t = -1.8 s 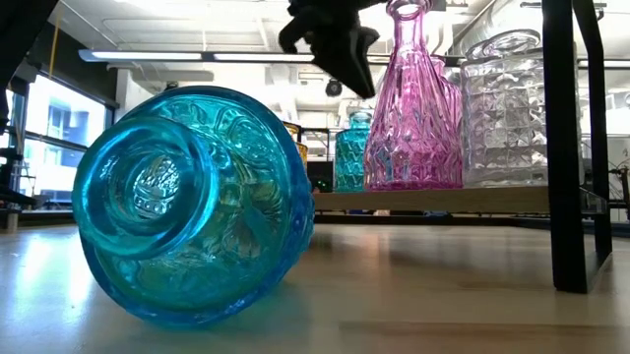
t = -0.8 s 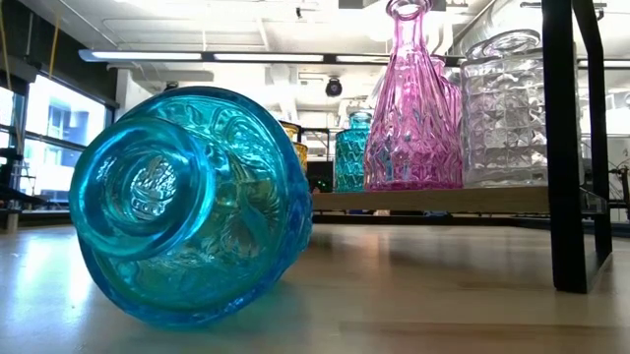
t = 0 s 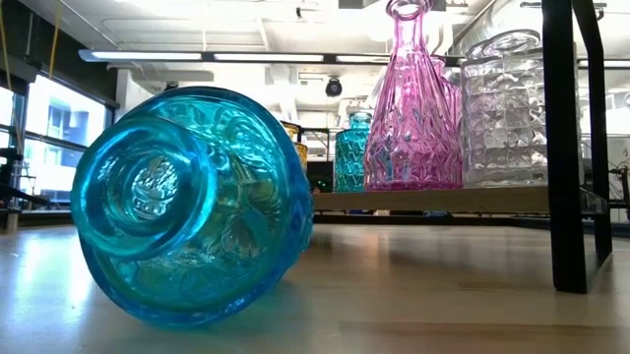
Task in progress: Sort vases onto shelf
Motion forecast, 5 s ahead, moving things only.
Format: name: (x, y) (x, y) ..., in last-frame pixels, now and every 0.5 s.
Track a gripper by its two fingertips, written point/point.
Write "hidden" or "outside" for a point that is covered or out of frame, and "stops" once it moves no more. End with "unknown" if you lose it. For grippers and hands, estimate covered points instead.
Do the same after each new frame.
teal glass vase with embossed medallions: (192, 206) (194, 206) (194, 206) (192, 206) (196, 206) (214, 206) (231, 205) (247, 205) (268, 205) (288, 206) (268, 203)
robot's left gripper: outside outside outside outside outside (139, 125)/(317, 8) (92, 134)/(262, 33) (172, 175)/(313, 114) (191, 241)/(332, 204) (186, 285)/(316, 264) (220, 279)/(285, 269)

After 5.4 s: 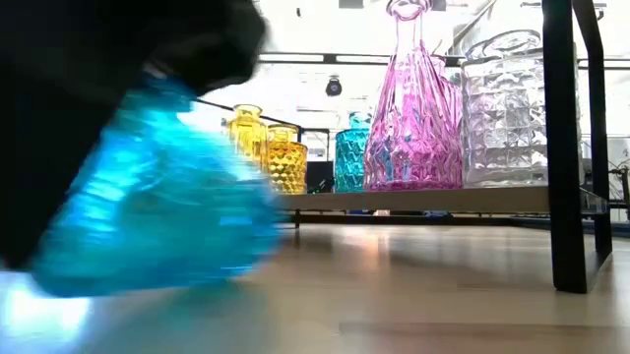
teal glass vase with embossed medallions: (153, 195) (47, 87) hidden hidden hidden hidden hidden (28, 175) stops
robot's left gripper: outside/(12, 262) outside outside outside outside outside outside (56, 49)/(49, 33) outside outside outside

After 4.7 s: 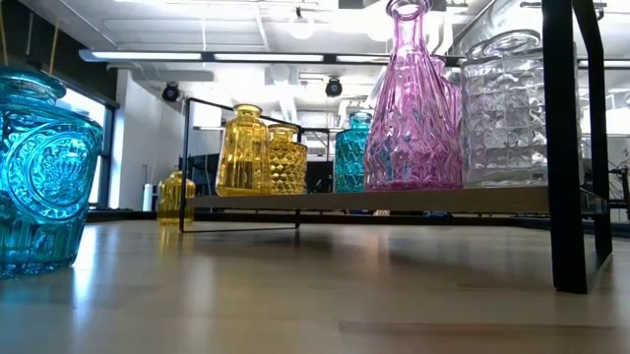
teal glass vase with embossed medallions: (28, 175) (28, 175) (28, 175) (32, 175) (36, 176) (46, 178) (138, 125) (250, 78) (299, 96) (319, 115) (324, 142)
robot's left gripper: outside (20, 5)/outside (40, 56)/outside (29, 84)/outside (30, 100)/outside (38, 99)/(27, 95) (134, 65)/(131, 63) (245, 29)/(244, 26) (288, 56)/(287, 55) (310, 82)/(310, 81) (315, 102)/(315, 101)

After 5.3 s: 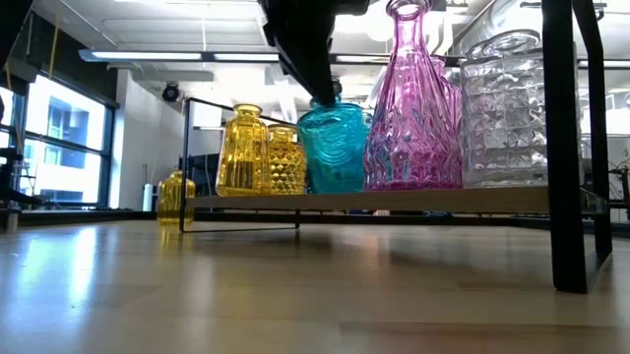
robot's left gripper: (324, 107)/(324, 105) (326, 108)/(327, 105) (330, 107)/(331, 101) (329, 54)/(332, 42) (277, 68)/(275, 66) (290, 100)/(290, 100) (307, 112)/(307, 112) (315, 114)/(315, 114) (310, 118)/(310, 118) (260, 57)/(260, 57) outside

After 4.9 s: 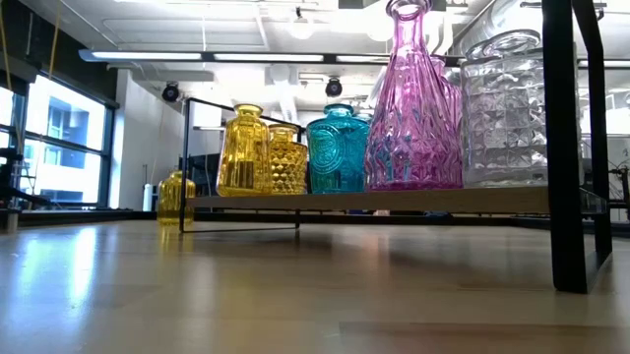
robot's left gripper: outside outside outside outside outside outside outside (172, 18)/(172, 18) (119, 4)/(119, 4) (122, 8)/(122, 8) (121, 10)/(121, 10)

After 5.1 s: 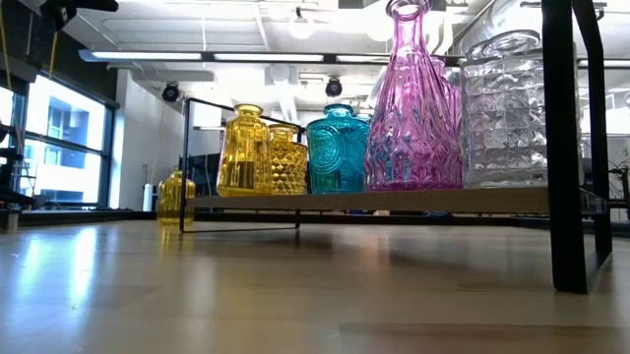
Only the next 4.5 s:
teal faceted glass vase: hidden hidden hidden hidden hidden hidden hidden hidden (261, 15) (297, 35)
robot's left gripper: (121, 10)/(121, 10) (118, 14)/(118, 14) (117, 16)/(117, 16) (117, 16)/(117, 16) (117, 16)/(117, 16) (117, 16)/(117, 16) (113, 11)/(113, 11) (100, 9)/(100, 9) outside outside
robot's right gripper: outside outside outside outside outside outside outside outside outside (320, 7)/(321, 10)

